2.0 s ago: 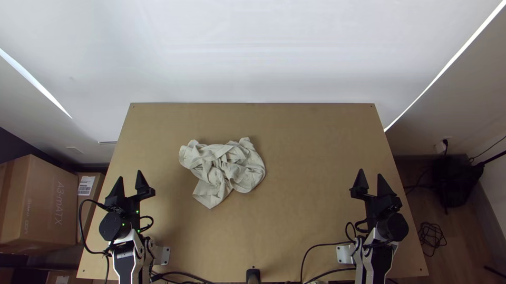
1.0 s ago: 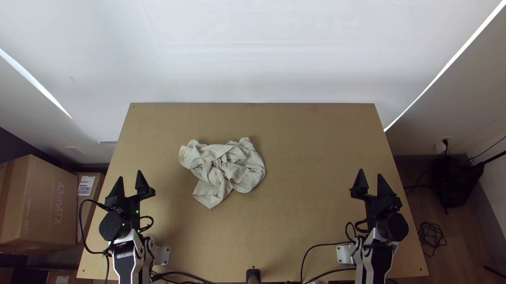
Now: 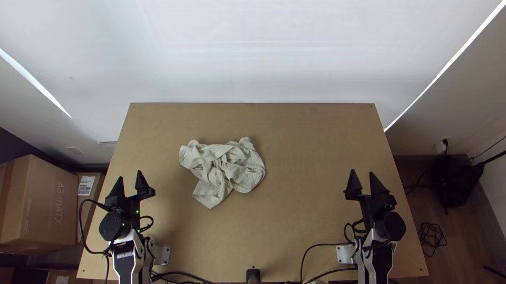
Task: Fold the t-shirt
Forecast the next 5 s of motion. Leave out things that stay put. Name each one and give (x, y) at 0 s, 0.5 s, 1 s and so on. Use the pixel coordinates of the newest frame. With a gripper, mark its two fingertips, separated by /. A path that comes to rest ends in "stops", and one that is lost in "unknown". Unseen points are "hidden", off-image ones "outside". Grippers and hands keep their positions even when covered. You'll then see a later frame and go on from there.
cream t-shirt: (222, 169) (222, 169) (222, 169) (222, 169) (222, 169) (222, 168) (222, 167) (228, 159) stops
robot's right gripper: (351, 168)/(371, 171) (348, 169)/(368, 171) (340, 151)/(361, 152) (267, 157)/(286, 149) (234, 158)/(253, 150) (229, 159)/(247, 151) (224, 139)/(243, 133) (236, 80)/(257, 80) (254, 97)/(274, 98) (243, 164)/(264, 156) (231, 188)/(251, 176)

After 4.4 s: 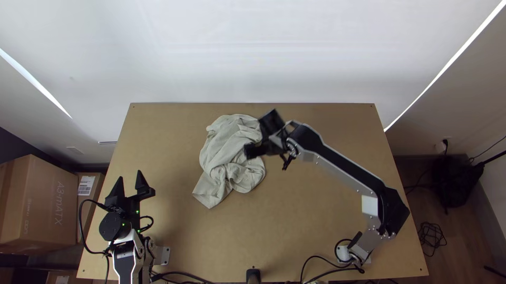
cream t-shirt: (232, 158) (232, 158) (232, 158) (232, 158) (242, 153) (270, 148) (297, 133) (289, 124) (272, 138) (261, 151) (261, 159)
robot's right gripper: (244, 151)/(266, 146) (235, 184)/(255, 173) (218, 181)/(238, 170) (224, 177)/(243, 166) (255, 150)/(276, 145) (297, 131)/(321, 132) (295, 91)/(323, 86) (309, 32)/(346, 24) (258, 101)/(288, 80) (249, 130)/(274, 109) (273, 128)/(296, 119)

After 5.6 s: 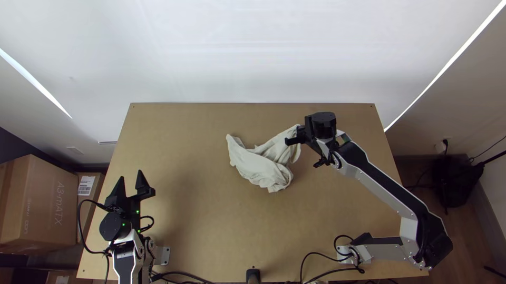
cream t-shirt: (265, 161) (266, 161) (265, 161) (265, 160) (265, 158) (266, 156) (270, 136) (270, 151) (285, 158) (278, 164) (278, 164)
robot's left gripper: (126, 176)/(148, 170) (139, 161)/(162, 162) (186, 142)/(208, 154) (240, 167)/(258, 185) (263, 168)/(278, 187) (265, 155)/(282, 172) (221, 111)/(246, 124) (190, 123)/(216, 133) (199, 148)/(221, 157) (219, 140)/(238, 147) (216, 147)/(234, 150)
robot's right gripper: (286, 128)/(308, 122) (289, 129)/(312, 124) (286, 128)/(309, 124) (286, 122)/(309, 118) (286, 121)/(309, 118) (290, 116)/(314, 114) (316, 104)/(341, 105) (333, 98)/(359, 100) (328, 105)/(354, 105) (314, 145)/(340, 137) (313, 148)/(339, 140)

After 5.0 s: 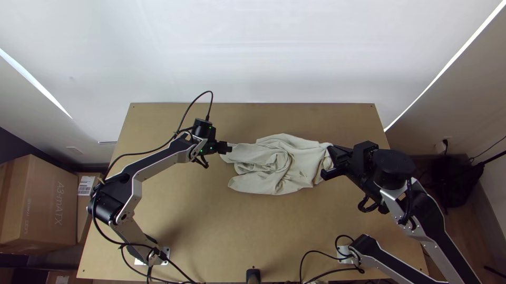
cream t-shirt: (278, 164) (277, 164) (278, 162) (275, 145) (266, 127) (283, 155) (283, 169) (283, 177) stops
robot's left gripper: (216, 147)/(234, 150) (215, 148)/(233, 152) (210, 135)/(228, 137) (174, 100)/(196, 98) (140, 92)/(163, 87) (181, 158)/(199, 163) (209, 202)/(223, 216) (210, 194)/(225, 205) (212, 147)/(229, 146) (235, 135)/(251, 135) (254, 142)/(270, 144)
robot's right gripper: (313, 148)/(339, 140) (311, 148)/(337, 139) (319, 137)/(346, 131) (341, 107)/(368, 108) (356, 77)/(383, 83) (358, 101)/(385, 106) (353, 129)/(378, 134) (354, 153)/(378, 160) (352, 162)/(375, 169) (351, 158)/(374, 166) (349, 157)/(372, 166)

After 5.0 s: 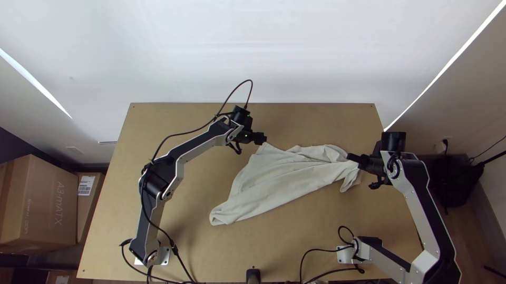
cream t-shirt: (283, 178) (283, 178) (283, 178) (282, 174) (282, 145) (286, 106) (287, 89) (282, 136) (273, 185) (267, 206) (266, 197)
robot's left gripper: (254, 142)/(270, 144) (261, 142)/(278, 145) (259, 144)/(276, 147) (258, 145)/(276, 149) (222, 99)/(241, 96) (180, 62)/(202, 57) (137, 48)/(165, 47) (75, 72)/(106, 79) (120, 129)/(145, 135) (167, 161)/(187, 165) (178, 145)/(195, 142)
robot's right gripper: (349, 157)/(372, 166) (350, 157)/(373, 165) (350, 157)/(373, 165) (352, 156)/(375, 165) (365, 127)/(390, 134) (372, 59)/(401, 63) (413, 26)/(450, 31) (460, 95)/outside (386, 124)/(420, 120) (336, 150)/(359, 150) (317, 134)/(337, 137)

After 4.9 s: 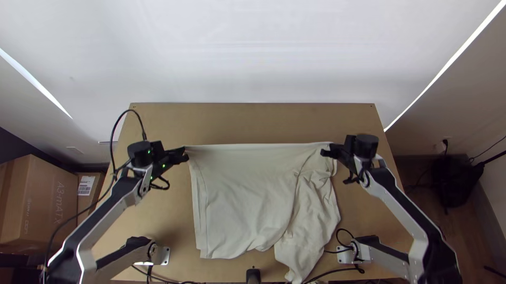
cream t-shirt: (267, 201) (263, 178) (262, 171) (262, 166) stops
robot's left gripper: (178, 151)/(195, 149) (181, 124)/(197, 120) (182, 113)/(198, 108) (171, 110)/(188, 104) (151, 116)/(170, 109) (153, 125)/(173, 119) (156, 129)/(176, 123) (157, 129)/(177, 124) (175, 165)/(195, 172) stops
robot's right gripper: (320, 141)/(340, 143) (310, 116)/(329, 119) (305, 97)/(324, 101) (317, 99)/(335, 107) (335, 145)/(354, 157) (318, 196)/(338, 209) (309, 209)/(329, 221) (302, 208)/(322, 218) (304, 204)/(324, 213) (300, 208)/(321, 214) (298, 208)/(319, 213)

